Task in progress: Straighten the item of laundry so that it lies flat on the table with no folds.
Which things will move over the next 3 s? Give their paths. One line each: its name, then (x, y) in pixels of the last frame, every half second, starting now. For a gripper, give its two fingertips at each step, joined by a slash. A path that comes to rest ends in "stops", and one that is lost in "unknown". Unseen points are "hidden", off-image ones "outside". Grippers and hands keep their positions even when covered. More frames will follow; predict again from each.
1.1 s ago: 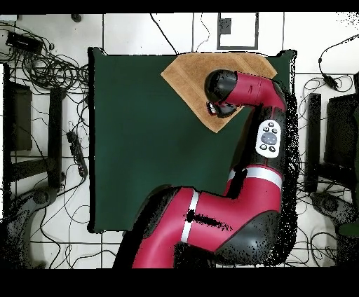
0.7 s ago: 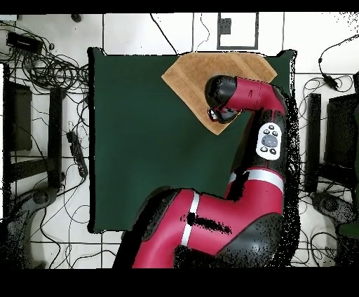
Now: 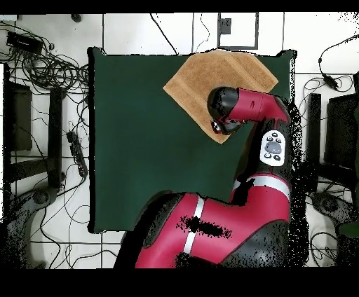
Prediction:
gripper: (228, 130)/(228, 130) (230, 153)/(230, 153) (232, 173)/(232, 173) (248, 143)/(248, 143) (272, 103)/(272, 103) (296, 77)/(296, 77) unknown

